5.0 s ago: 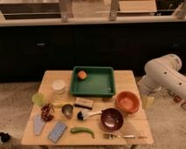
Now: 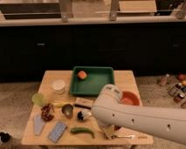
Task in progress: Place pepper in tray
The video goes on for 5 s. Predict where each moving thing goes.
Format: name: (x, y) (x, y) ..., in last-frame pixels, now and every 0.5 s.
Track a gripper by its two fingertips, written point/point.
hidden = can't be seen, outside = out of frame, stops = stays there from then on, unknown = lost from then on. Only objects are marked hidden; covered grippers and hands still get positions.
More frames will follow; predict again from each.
robot's right gripper: (110, 136)/(96, 114) (105, 137)/(92, 116) (100, 139)/(87, 118) (98, 140)/(86, 119) (97, 142)/(86, 120) (95, 144)/(87, 121) (91, 145)/(89, 122) (88, 144)/(90, 121) (87, 143)/(89, 120) (88, 141)/(90, 123) (88, 137)/(90, 125)

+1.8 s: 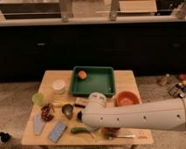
green chili pepper: (83, 131) (83, 131) (83, 131) (83, 131) (83, 131) (83, 131) (83, 131) (83, 131) (83, 131) (80, 133) (79, 135)
robot's right gripper: (96, 141)/(85, 119) (96, 143)/(87, 121) (92, 145)/(88, 121) (89, 144)/(89, 121) (88, 143)/(90, 120) (88, 140)/(90, 123) (87, 140)/(89, 123) (88, 138)/(90, 125) (89, 133)/(91, 124) (90, 133)/(91, 125) (89, 138)/(90, 121)

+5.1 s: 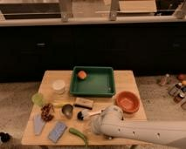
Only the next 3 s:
green chili pepper: (79, 135) (79, 135) (79, 135) (79, 134) (80, 133) (81, 131) (82, 131)
robot's right gripper: (88, 140)/(90, 120) (86, 146)/(89, 122) (82, 147)/(88, 123) (81, 142)/(87, 125) (84, 135)/(86, 130) (85, 133)/(86, 132) (86, 132)/(86, 131)

